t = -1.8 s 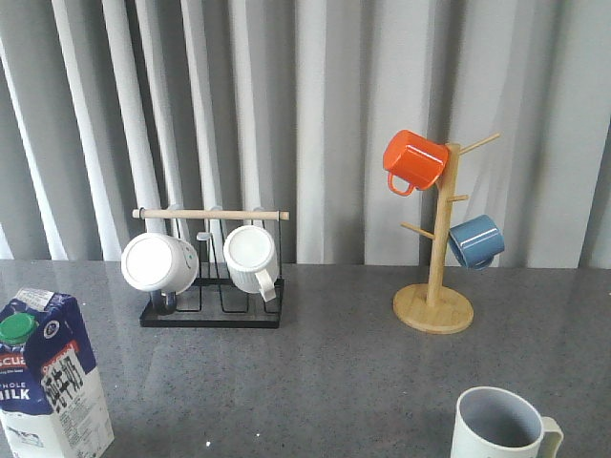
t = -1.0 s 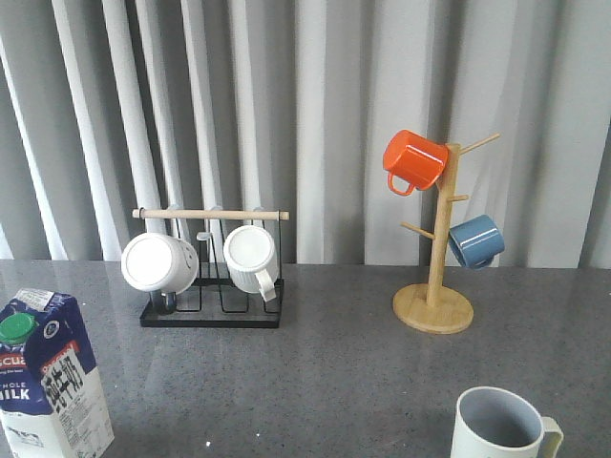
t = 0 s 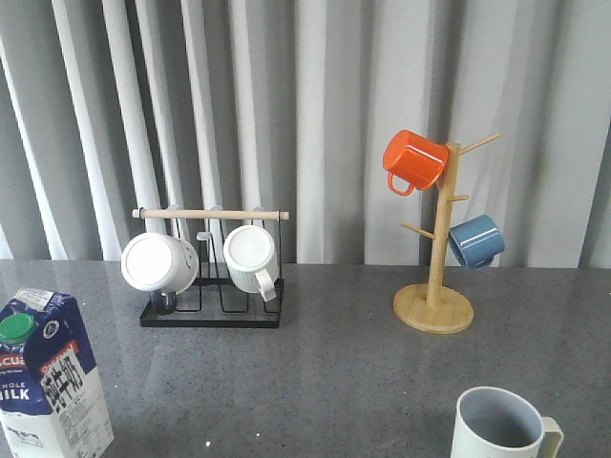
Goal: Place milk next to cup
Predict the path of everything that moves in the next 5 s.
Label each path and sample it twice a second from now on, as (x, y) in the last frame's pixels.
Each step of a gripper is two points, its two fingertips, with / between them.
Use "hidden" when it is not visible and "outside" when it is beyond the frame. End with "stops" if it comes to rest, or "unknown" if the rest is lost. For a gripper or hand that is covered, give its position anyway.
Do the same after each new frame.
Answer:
white HOME mug: (501, 438) (501, 438) (501, 438) (501, 438) (501, 438) (501, 438) (490, 435) (462, 365) (418, 377) (375, 414) (374, 415)
robot's right gripper: outside outside outside outside outside (562, 450)/(607, 440) (533, 452)/(550, 446) (535, 360)/(538, 359) (428, 393)/(430, 392) (421, 415)/(428, 412) (415, 420)/(436, 411)

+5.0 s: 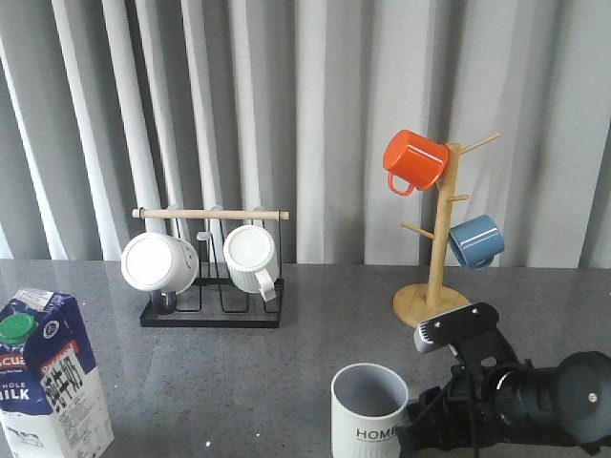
blue and white milk carton: (50, 381) (50, 381) (50, 381) (50, 381) (50, 381) (50, 381) (50, 381) (47, 375) (131, 305) (242, 341) (253, 351)
robot's left gripper: outside outside outside outside outside outside/(29, 328) outside/(51, 340) (14, 329)/(47, 338) (77, 259)/(107, 268) (209, 275)/(234, 287) (228, 295)/(253, 306)
robot's right gripper: (415, 419)/(437, 410) (451, 370)/(474, 358) outside outside outside outside outside outside outside outside outside

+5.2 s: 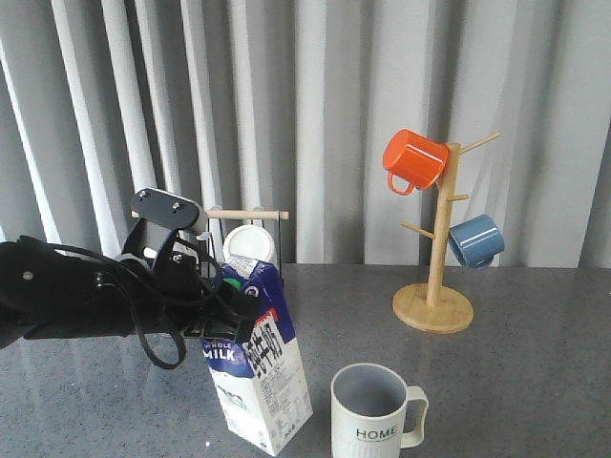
blue and white milk carton: (257, 355) (262, 360) (264, 364) (267, 375) (268, 377) (268, 382) stops
robot's left gripper: (231, 296)/(257, 307) (237, 300)/(262, 311) (239, 306)/(263, 317) (244, 319)/(269, 331) (242, 326)/(275, 341) (236, 307)/(270, 321) (218, 292)/(253, 309) (132, 279)/(167, 293) (19, 344)/(19, 344) outside outside

